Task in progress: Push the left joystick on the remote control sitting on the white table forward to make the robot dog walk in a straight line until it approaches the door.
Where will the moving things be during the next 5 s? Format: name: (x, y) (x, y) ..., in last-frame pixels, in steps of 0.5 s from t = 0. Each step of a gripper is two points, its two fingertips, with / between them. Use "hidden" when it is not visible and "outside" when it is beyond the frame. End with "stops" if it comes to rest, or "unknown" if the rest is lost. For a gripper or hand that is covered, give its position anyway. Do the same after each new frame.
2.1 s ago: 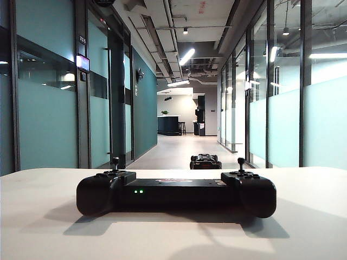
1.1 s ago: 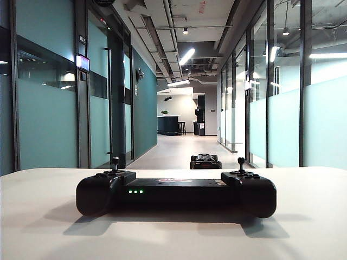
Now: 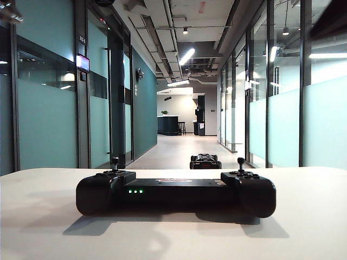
black remote control: (176, 194) (176, 194) (176, 194) (176, 194) (176, 194) (176, 194) (176, 194) (175, 194) (169, 192) (182, 191) (188, 190)
robot's left gripper: (21, 19)/(21, 19) (43, 19)/(43, 19) (54, 26)/(54, 26) (56, 26)/(56, 26) (57, 24)/(57, 24) (57, 24)/(57, 24) (57, 24)/(57, 24) (57, 24)/(57, 24) (57, 25)/(57, 25) (75, 44)/(75, 44) (97, 83)/(97, 83)
robot's right gripper: (317, 31)/(319, 32) (277, 81)/(278, 82) (244, 108)/(301, 133) (221, 120)/(274, 137) (232, 152)/(286, 159) (228, 174)/(282, 181) (222, 193)/(275, 198) (219, 202)/(269, 207) (230, 203)/(262, 206) (241, 201)/(275, 204) (244, 199)/(278, 203)

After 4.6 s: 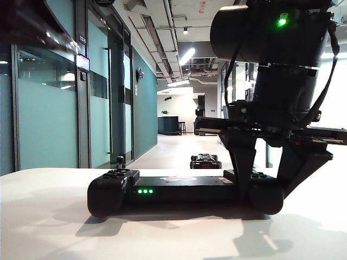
black remote control: (185, 191) (189, 190) (191, 189) stops
black robot dog: (205, 162) (205, 162) (205, 162) (205, 162) (205, 162) (206, 162) (206, 160) (205, 158) (205, 155) (205, 153) (205, 150)
robot's left gripper: (80, 54)/(80, 54) (101, 97)/(101, 97) (130, 125)/(130, 125) (136, 155)/(136, 155) (141, 170)/(141, 170) (145, 171)/(145, 171) stops

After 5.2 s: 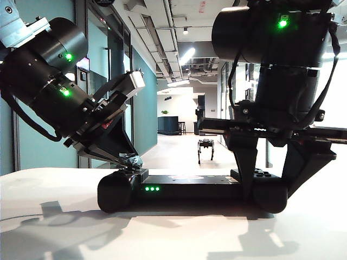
robot's left gripper: (146, 170)/(146, 170) (146, 170)/(146, 170) (144, 167)/(144, 167) (117, 87)/(117, 87) outside outside outside outside (6, 1)/(6, 1) (14, 5)/(14, 5) outside
robot's right gripper: (245, 200)/(279, 203) (245, 200)/(279, 203) (245, 200)/(279, 203) (245, 200)/(278, 203) (242, 199)/(279, 202) (230, 187)/(281, 192) (252, 115)/(274, 116) (267, 32)/(269, 33) (279, 18)/(281, 19) stops

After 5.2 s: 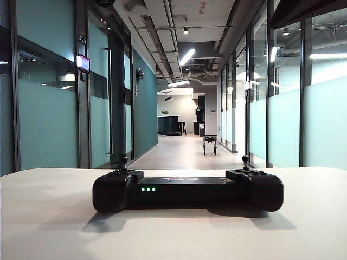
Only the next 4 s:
robot's right gripper: (279, 19)/(281, 19) (279, 19)/(281, 19) (279, 19)/(281, 19) (279, 19)/(281, 19) (280, 19)/(281, 20) outside outside outside outside

